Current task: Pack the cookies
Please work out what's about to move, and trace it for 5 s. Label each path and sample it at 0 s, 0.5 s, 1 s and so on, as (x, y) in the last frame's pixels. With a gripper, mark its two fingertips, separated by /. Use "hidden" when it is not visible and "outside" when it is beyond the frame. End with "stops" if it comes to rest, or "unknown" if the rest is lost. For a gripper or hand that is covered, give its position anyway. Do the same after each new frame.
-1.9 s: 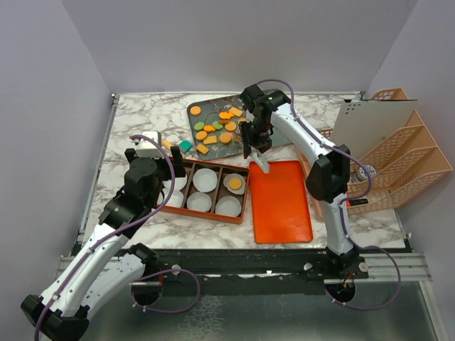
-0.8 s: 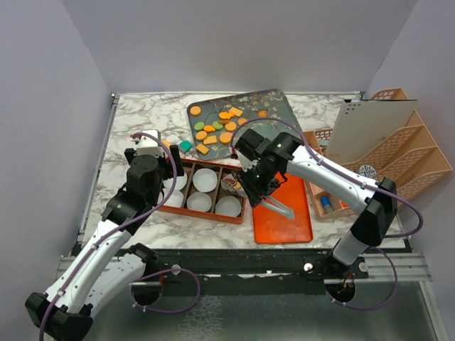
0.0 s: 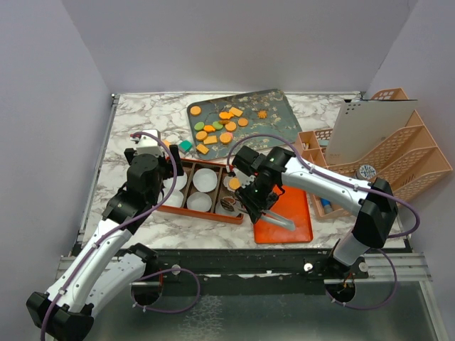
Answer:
metal tongs: (258, 215) (257, 215) (256, 215) (245, 190) (244, 176) (243, 163) (242, 151) (242, 151) (245, 152) (244, 164) (234, 182)
round orange cookie: (225, 138) (225, 138) (225, 138) (225, 138) (225, 138) (225, 138) (225, 138) (225, 137) (227, 139) (221, 151) (206, 172)
robot's right gripper: (254, 221)/(262, 214) (254, 222)/(262, 215) (252, 223)/(263, 213) (241, 200)/(252, 192) (243, 163)/(255, 158) (233, 154)/(245, 149) (235, 156)/(247, 151) (236, 155)/(245, 151) (238, 157)/(247, 153) (238, 168)/(246, 163) (231, 186)/(238, 180)

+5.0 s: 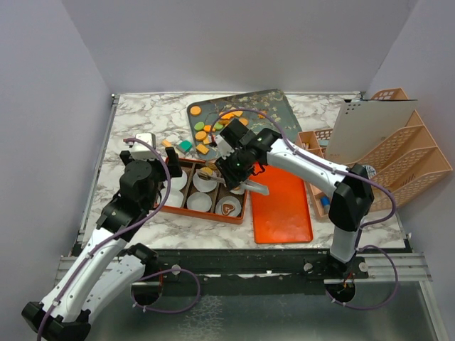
metal tongs: (234, 182) (231, 187) (229, 186) (230, 179) (252, 151) (249, 151) (245, 150) (244, 151) (248, 148) stops
round orange cookie: (206, 172) (206, 180) stops
robot's left gripper: (148, 155)/(176, 153) (142, 156)/(171, 153) (142, 156)/(171, 152) (143, 156)/(171, 153) (135, 160)/(164, 157) stops
robot's right gripper: (230, 188)/(237, 181) (228, 195)/(234, 188) (225, 194)/(234, 185) (225, 185)/(234, 176) (239, 156)/(252, 149) (242, 158)/(254, 153) (238, 155)/(249, 150) (239, 155)/(247, 151) (243, 152)/(250, 149) (244, 157)/(256, 153) (242, 155)/(254, 151)

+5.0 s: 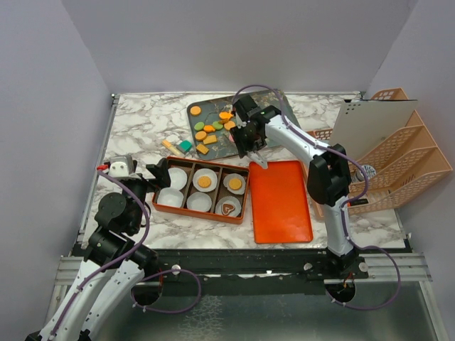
metal tongs: (250, 150) (249, 151) (249, 152) (252, 151) (245, 169) (235, 192) (228, 204) (227, 207) (227, 207) (225, 196) (254, 146)
round pink cookie: (233, 137) (234, 137) (234, 136) (235, 133) (221, 153) (207, 179) (198, 193) (198, 198) (199, 201) stops
robot's right gripper: (242, 156)/(254, 151) (243, 156)/(255, 151) (245, 156)/(253, 153) (246, 153)/(255, 150) (240, 172)/(248, 167) (234, 201)/(240, 195) (225, 210)/(231, 203) (224, 215)/(230, 208) (224, 216)/(231, 207) (221, 202)/(228, 193) (246, 153)/(256, 149)

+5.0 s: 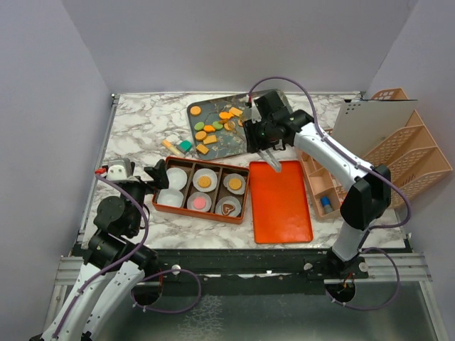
metal tongs: (254, 146) (251, 144) (248, 141) (246, 139) (247, 141) (250, 148) (253, 147) (224, 161) (207, 172) (202, 180) (202, 182)
round orange cookie: (230, 126) (230, 126) (230, 126) (230, 126) (231, 126) (233, 131) (233, 131) (197, 146) (178, 160) (172, 171) (173, 173)
robot's right gripper: (248, 151)/(258, 147) (244, 147)/(254, 144) (241, 146)/(252, 143) (239, 145)/(250, 141) (241, 146)/(250, 142) (247, 153)/(255, 150) (245, 153)/(253, 149) (220, 167)/(227, 161) (201, 179)/(208, 173) (196, 188)/(203, 182) (198, 191)/(204, 184)

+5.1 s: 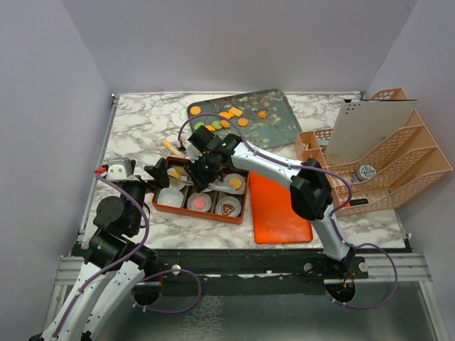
metal tongs: (202, 182) (202, 179) (219, 163) (255, 138) (263, 132) (271, 127) (275, 128) (277, 132) (279, 140) (268, 150) (249, 161)
orange flower cookie: (262, 114) (262, 114) (262, 114) hidden hidden (262, 114) (263, 114) (265, 114) (266, 122) (251, 133) (226, 144)
robot's right gripper: (198, 191)/(205, 184) (196, 190)/(204, 181) (212, 161)/(221, 154) (252, 143)/(262, 140) (272, 129)/(284, 128) (269, 125)/(282, 124) (269, 130)/(281, 129) (271, 136)/(280, 135) (271, 143)/(279, 142) (266, 148)/(274, 146) (249, 155)/(256, 152)

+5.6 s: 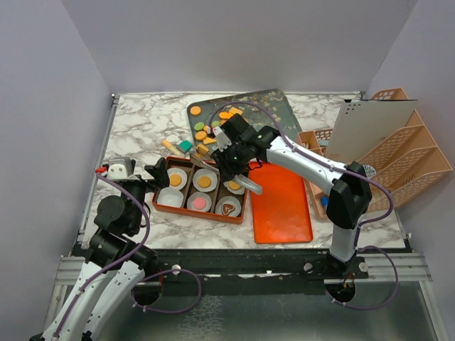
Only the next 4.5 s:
metal tongs: (226, 174) (210, 194) (201, 199) (198, 204) (196, 205) (196, 202) (204, 192) (214, 183) (215, 175) (215, 174)
orange flower cookie: (196, 158) (176, 183) (169, 191) (167, 198) stops
robot's left gripper: (134, 159)/(163, 157) (134, 159)/(163, 157) (134, 159)/(162, 157) (133, 159)/(162, 157) (133, 160)/(162, 157) (133, 160)/(162, 157) (136, 160)/(164, 157) (165, 162)/(186, 159) (194, 166)/(207, 162) (205, 159)/(208, 158)
robot's right gripper: (222, 180)/(229, 175) (206, 202)/(212, 195) (199, 206)/(204, 199) (199, 211)/(204, 204) (198, 211)/(203, 204) (195, 212)/(202, 202) (200, 198)/(209, 189) (208, 186)/(219, 180) (204, 177)/(215, 174) (203, 177)/(214, 174)

